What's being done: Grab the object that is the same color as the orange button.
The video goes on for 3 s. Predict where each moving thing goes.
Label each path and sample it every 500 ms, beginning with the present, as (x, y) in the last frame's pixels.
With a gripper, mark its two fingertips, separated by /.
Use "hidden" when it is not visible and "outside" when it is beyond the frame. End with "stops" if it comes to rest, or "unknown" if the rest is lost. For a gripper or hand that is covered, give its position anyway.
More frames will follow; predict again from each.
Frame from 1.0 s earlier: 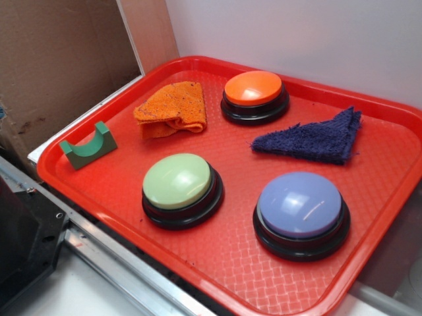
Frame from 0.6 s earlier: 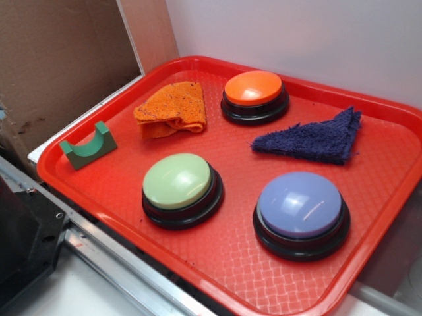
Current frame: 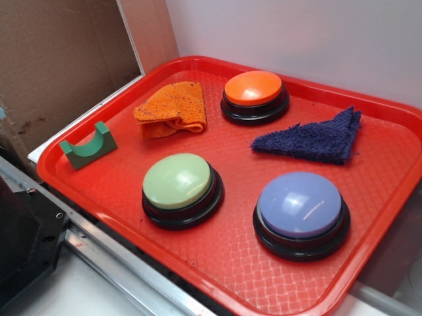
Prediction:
orange folded cloth: (173, 111) (173, 111) (173, 111) (173, 111) (159, 98) (141, 83) (123, 67)
robot's right gripper: outside (80, 45)/(118, 53) (113, 69)/(147, 76) (130, 100)/(161, 109) (145, 109)/(166, 116) (146, 114)/(156, 117) (104, 71)/(114, 73)

